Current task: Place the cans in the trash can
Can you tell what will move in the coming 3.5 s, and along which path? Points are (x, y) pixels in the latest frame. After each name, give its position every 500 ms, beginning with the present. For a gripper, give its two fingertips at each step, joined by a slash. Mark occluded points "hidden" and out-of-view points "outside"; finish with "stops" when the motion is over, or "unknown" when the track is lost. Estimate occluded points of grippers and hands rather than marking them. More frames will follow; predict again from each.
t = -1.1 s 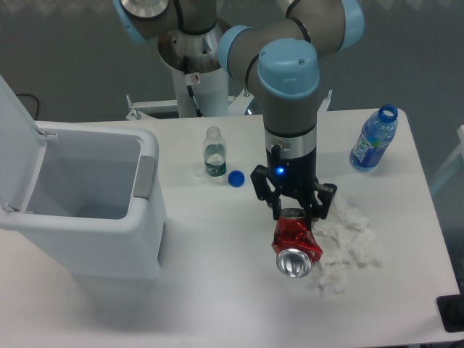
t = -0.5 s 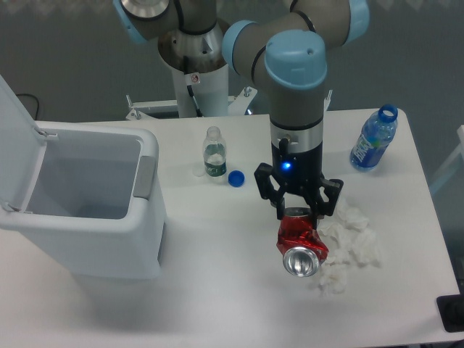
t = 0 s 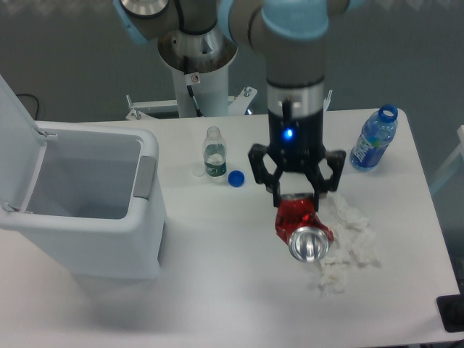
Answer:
crushed red can: (302, 228) (232, 196) (136, 175) (109, 164) (105, 179) (110, 197) hidden hidden
gripper: (315, 209)/(280, 205) (249, 176)/(211, 173) (154, 161)/(118, 152) (130, 148)/(97, 136) (117, 153)/(85, 141) (118, 158)/(78, 141) (146, 156)/(96, 139) (216, 160)/(170, 150)

